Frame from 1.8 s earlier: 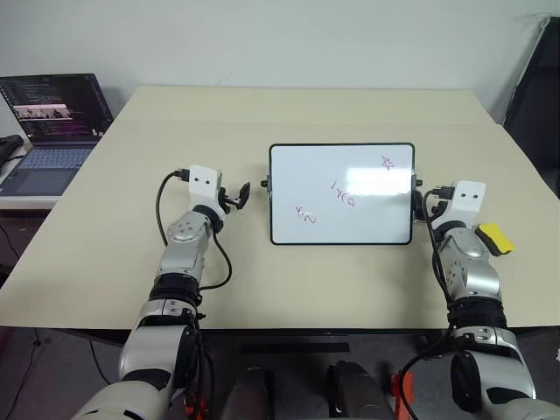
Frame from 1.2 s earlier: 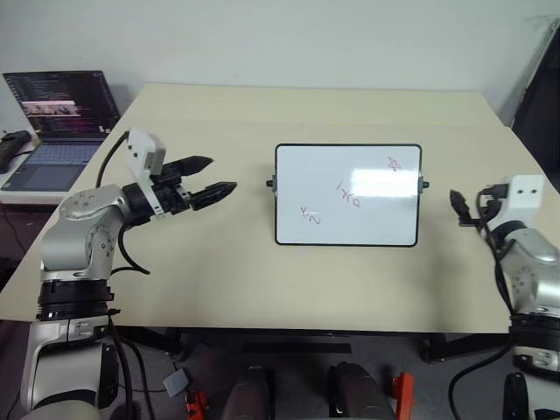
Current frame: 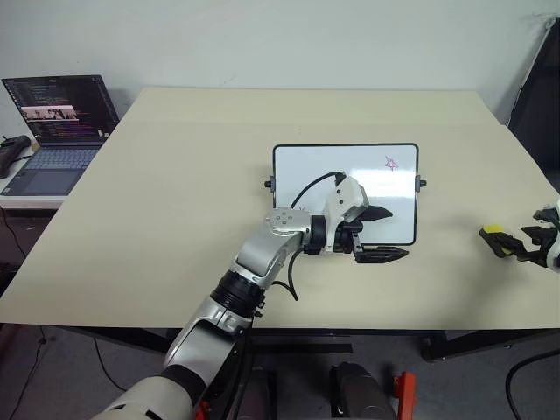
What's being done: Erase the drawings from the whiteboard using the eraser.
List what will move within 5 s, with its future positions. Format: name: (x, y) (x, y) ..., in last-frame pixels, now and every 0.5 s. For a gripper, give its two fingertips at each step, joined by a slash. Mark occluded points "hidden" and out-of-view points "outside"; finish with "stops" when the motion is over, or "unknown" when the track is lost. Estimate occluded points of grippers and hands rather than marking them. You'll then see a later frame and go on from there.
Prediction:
yellow and black eraser: (498, 241) (498, 241) (492, 215) (396, 172) (323, 175) (305, 216) (303, 210) (304, 218) (344, 188) (431, 200) (450, 195)
left gripper: (409, 253)/(393, 214) (400, 255)/(384, 217) (377, 245)/(362, 209) (302, 237)/(285, 204) (264, 241)/(245, 209) (268, 245)/(247, 213) (268, 242)/(247, 210) (271, 239)/(251, 207) (275, 226)/(255, 192) (281, 207)/(263, 169) (282, 204)/(263, 166)
right gripper: (487, 234)/(521, 228) (487, 235)/(508, 231) (482, 216)/(498, 209) (387, 179)/(401, 165) (316, 182)/(328, 166) (302, 223)/(309, 206) (301, 218)/(308, 201) (303, 226)/(308, 208) (336, 197)/(347, 178) (420, 210)/(434, 192) (439, 204)/(454, 187)

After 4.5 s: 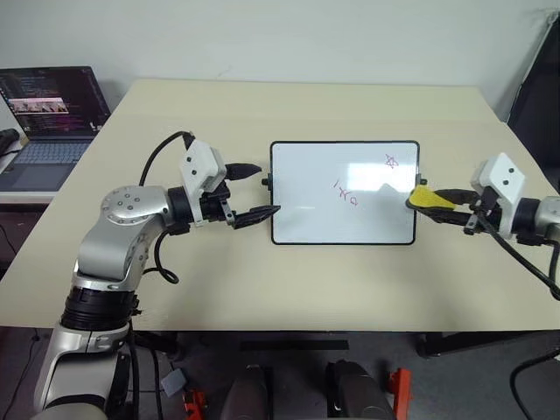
yellow and black eraser: (431, 200) (450, 195) (443, 188) (379, 173) (341, 201) (347, 191) (348, 208) (347, 219) (357, 196) (356, 200) (346, 203)
right gripper: (420, 210)/(434, 192) (439, 204)/(454, 187) (433, 197)/(448, 179) (370, 180)/(384, 164) (334, 209)/(346, 193) (342, 198)/(354, 183) (344, 216)/(354, 200) (343, 226)/(352, 210) (352, 203)/(363, 189) (352, 207)/(362, 192) (342, 210)/(352, 195)

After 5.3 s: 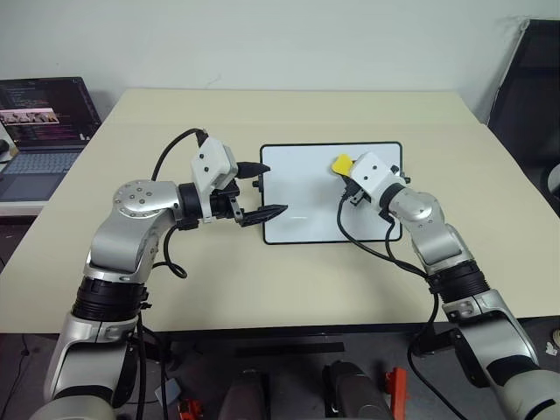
yellow and black eraser: (346, 168) (320, 233) (411, 192) (464, 175) (448, 167) (417, 152) (404, 147) (405, 149) (406, 151) (344, 193) (406, 204)
left gripper: (288, 207)/(270, 168) (288, 207)/(270, 168) (286, 198)/(268, 159) (286, 193)/(267, 153) (286, 192)/(267, 153) (287, 192)/(267, 153) (287, 193)/(268, 154) (289, 191)/(269, 152) (290, 190)/(270, 150) (291, 189)/(273, 149) (321, 209)/(307, 168)
right gripper: (341, 175)/(353, 161) (318, 241)/(325, 224) (402, 201)/(415, 183) (454, 185)/(469, 166) (439, 176)/(454, 160) (410, 160)/(425, 147) (398, 155)/(413, 142) (400, 157)/(414, 144) (402, 159)/(415, 145) (340, 200)/(352, 186) (402, 209)/(416, 197)

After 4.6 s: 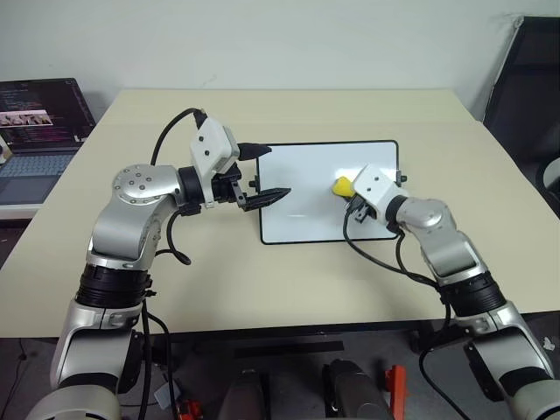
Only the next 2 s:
yellow and black eraser: (347, 189) (421, 207) (496, 226) (493, 228) (505, 237)
left gripper: (291, 189)/(273, 149) (329, 214)/(315, 173) (367, 240)/(357, 197) (332, 205)/(314, 165) (243, 174)/(199, 167)
right gripper: (343, 196)/(354, 181) (416, 212)/(431, 201) (490, 228)/(508, 221) (470, 207)/(513, 197) (435, 192)/(484, 193)

